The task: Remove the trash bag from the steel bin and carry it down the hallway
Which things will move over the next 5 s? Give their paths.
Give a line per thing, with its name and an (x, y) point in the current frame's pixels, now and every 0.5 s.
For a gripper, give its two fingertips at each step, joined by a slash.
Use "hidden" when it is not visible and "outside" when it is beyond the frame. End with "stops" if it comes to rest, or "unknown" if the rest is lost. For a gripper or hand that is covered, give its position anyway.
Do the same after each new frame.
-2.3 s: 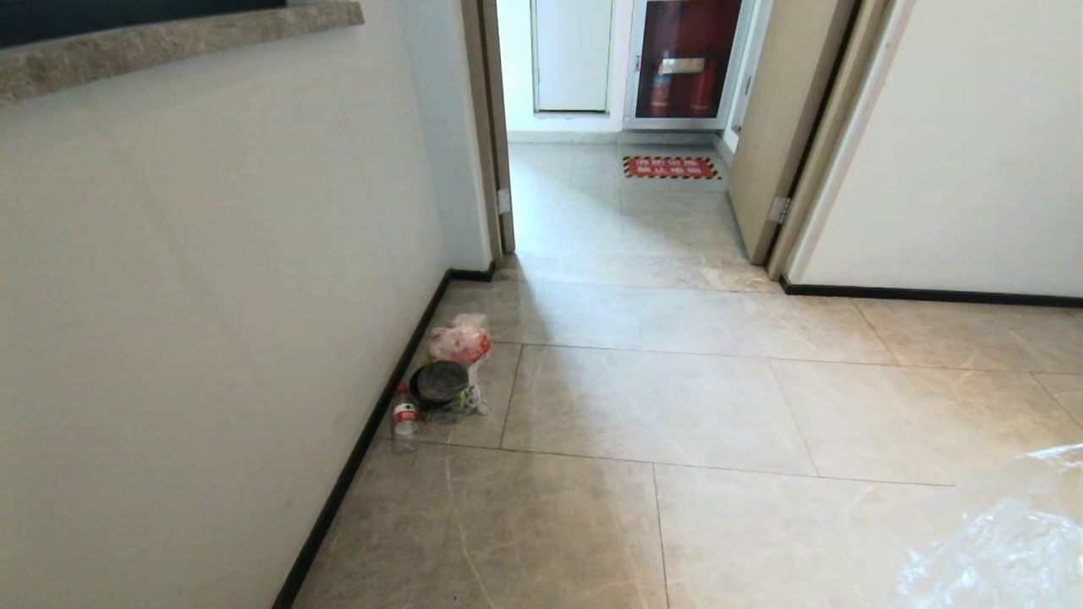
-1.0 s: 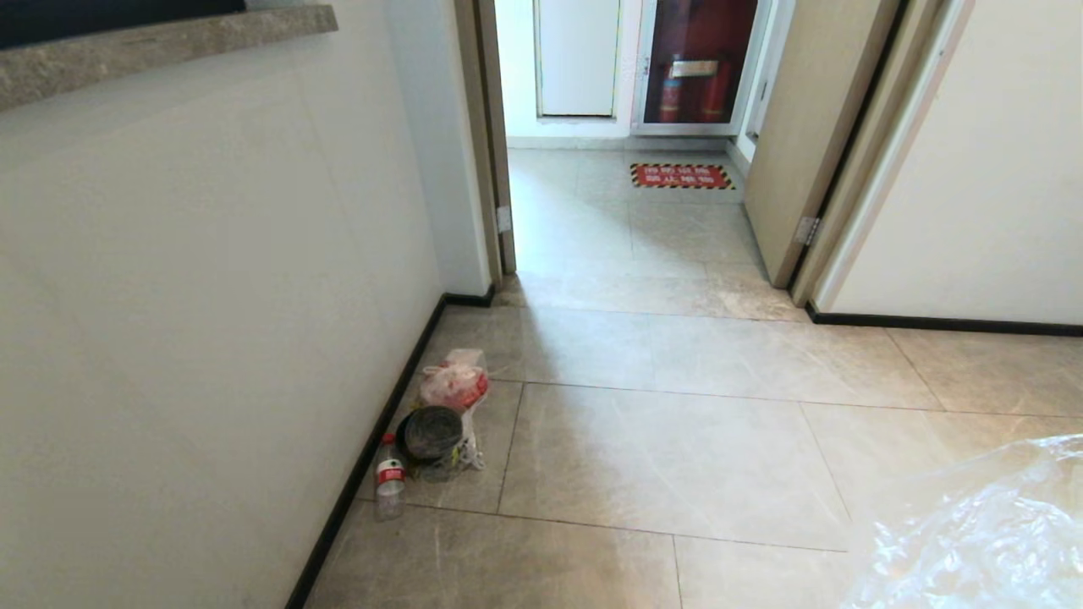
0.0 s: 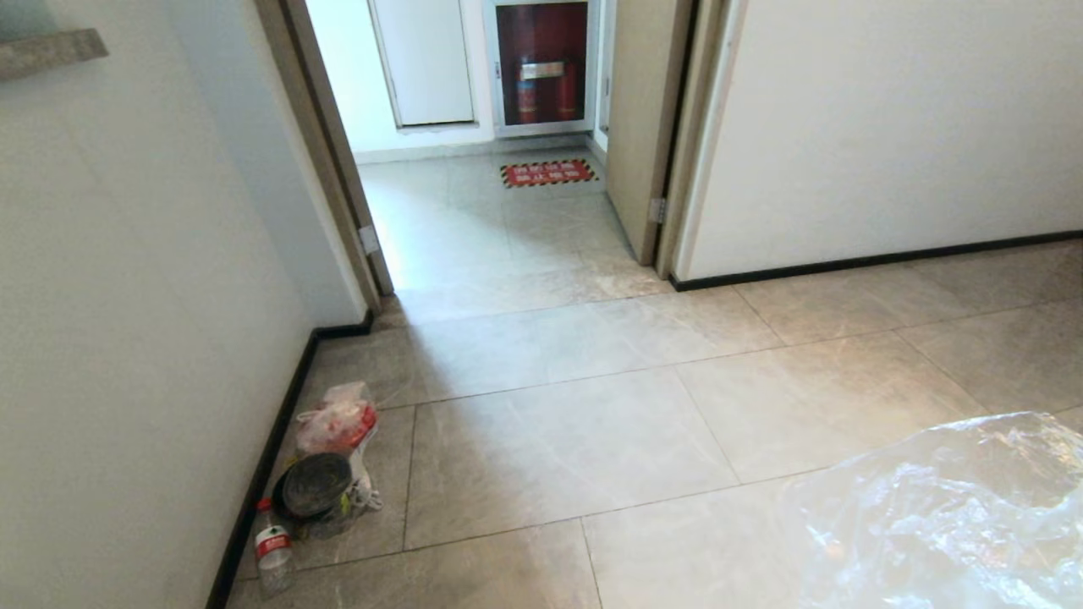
clear plastic trash bag: (951, 521) (980, 549) (1009, 577) (1007, 568) (1022, 586) hidden (1024, 585) hidden (988, 580) (991, 565) (998, 572)

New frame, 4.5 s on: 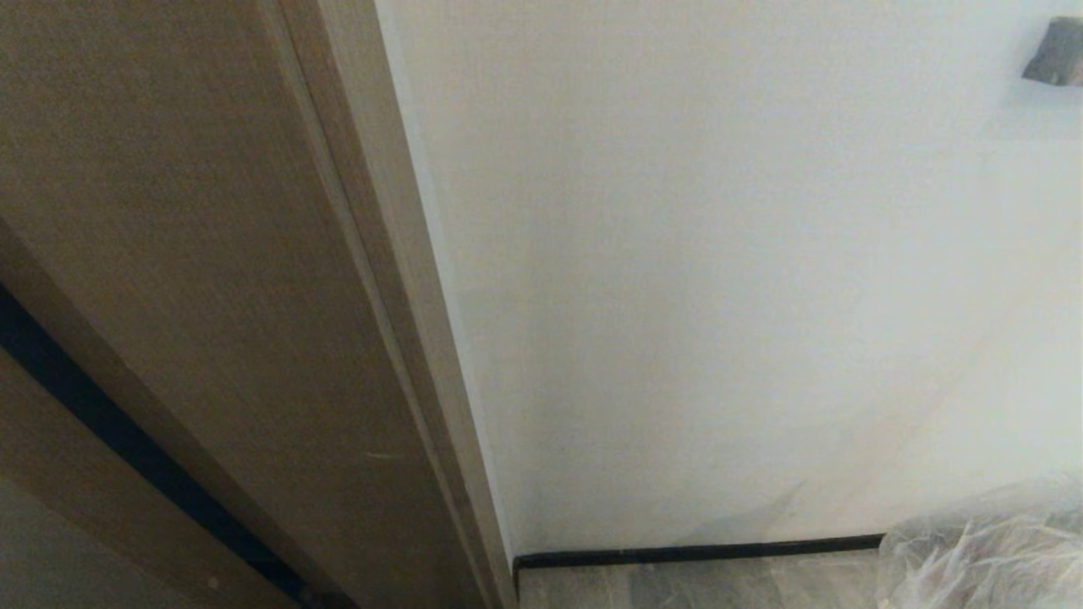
clear plastic trash bag: (992, 563) (997, 571) (978, 565) (977, 548) (985, 545) (957, 545) (930, 545) (901, 545) (871, 547) (841, 548) (810, 550)
robot's right gripper: outside outside outside outside outside outside (1015, 547)/(1017, 546) (977, 577)/(979, 576) (928, 536)/(930, 535) (895, 515)/(897, 514) (838, 470)/(840, 470)

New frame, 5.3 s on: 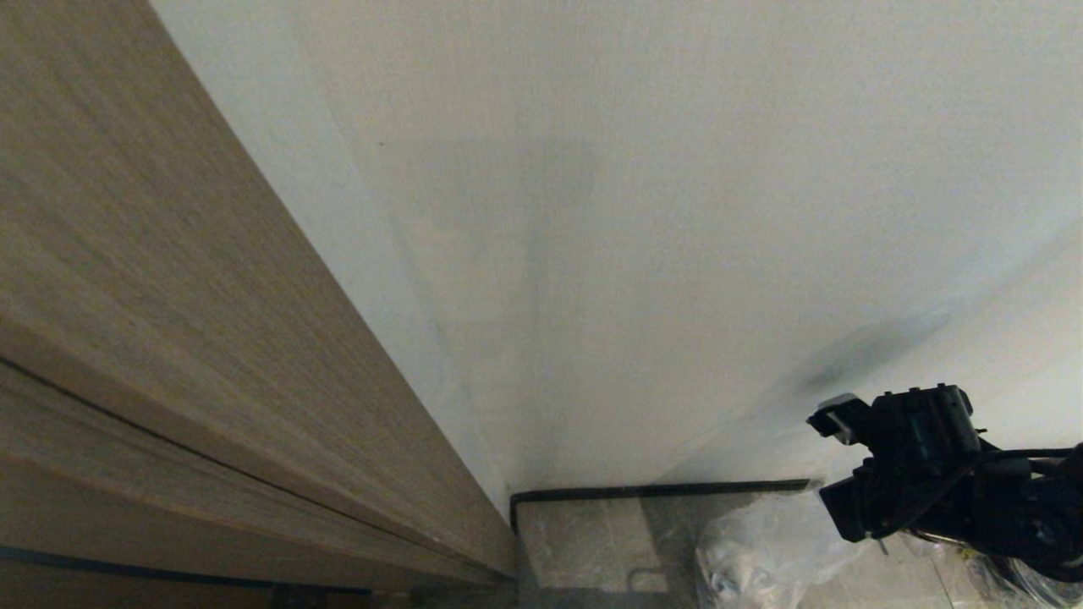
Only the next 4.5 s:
clear plastic trash bag: (789, 552) (787, 545) (805, 543) (815, 542) (821, 542) (824, 544) (827, 546) (827, 552) (826, 560) (823, 573)
robot's right gripper: (821, 492)/(847, 479) (824, 495)/(882, 469) (865, 481)/(950, 454) (1002, 540)/(1039, 532) outside outside outside stops

